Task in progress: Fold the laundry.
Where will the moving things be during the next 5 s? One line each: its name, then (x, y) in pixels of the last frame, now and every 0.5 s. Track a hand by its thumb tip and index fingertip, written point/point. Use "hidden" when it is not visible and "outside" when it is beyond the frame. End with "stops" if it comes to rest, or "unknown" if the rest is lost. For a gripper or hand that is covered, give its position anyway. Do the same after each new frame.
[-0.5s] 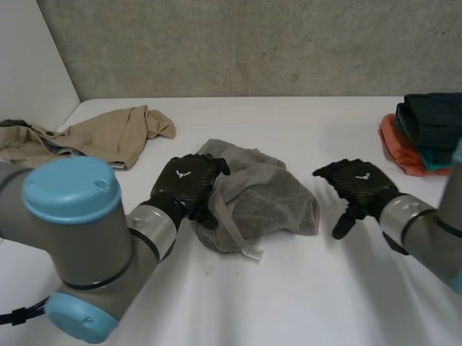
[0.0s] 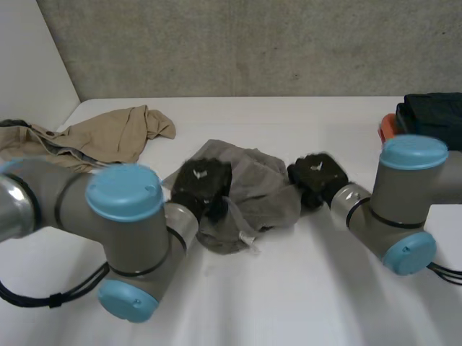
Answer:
gray towel: (238, 195) (236, 200) (234, 206) (232, 209) (232, 209) (222, 200) (226, 201) (225, 195) (233, 152) (234, 82) (231, 130)
left robot hand: (221, 215)/(228, 190) (196, 202)/(207, 165) (171, 190)/(186, 139) (168, 192)/(187, 143) (198, 216)/(222, 191) (169, 177)/(179, 151) (161, 178)/(169, 151) (150, 178)/(157, 152) (141, 136)/(150, 112) (136, 39)/(147, 21) (143, 111)/(162, 84)
right robot hand: (308, 204)/(292, 180) (307, 198)/(289, 157) (306, 193)/(286, 135) (309, 195)/(291, 141) (315, 208)/(308, 192) (326, 192)/(315, 168) (314, 230)/(297, 188) (325, 214)/(307, 178) (358, 114)/(343, 97) (369, 22)/(358, 17) (349, 114)/(335, 99)

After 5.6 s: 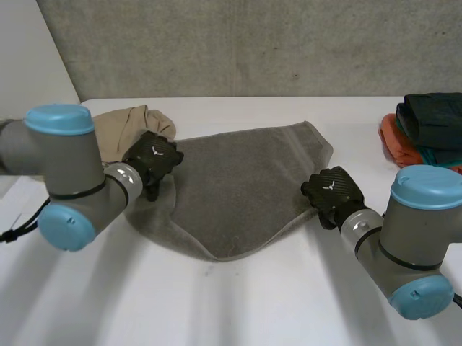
gray towel: (227, 187) (232, 179) (248, 194) (255, 210) (254, 215) (253, 220) (241, 197) (237, 193) (239, 193) (239, 193) (244, 169)
left robot hand: (152, 198)/(180, 159) (138, 177)/(159, 153) (112, 190)/(125, 165) (98, 229)/(113, 199) (100, 259)/(117, 227) (102, 289)/(121, 255) (111, 202)/(119, 175) (117, 184)/(122, 136) (134, 179)/(142, 118) (154, 180)/(172, 125) (161, 181)/(180, 129)
right robot hand: (325, 225)/(308, 199) (339, 210)/(323, 184) (379, 206)/(351, 178) (404, 223)/(366, 193) (409, 243)/(371, 213) (414, 264)/(376, 234) (355, 174)/(340, 152) (357, 171)/(341, 137) (368, 176)/(348, 135) (360, 170)/(342, 138) (350, 123)/(329, 93)

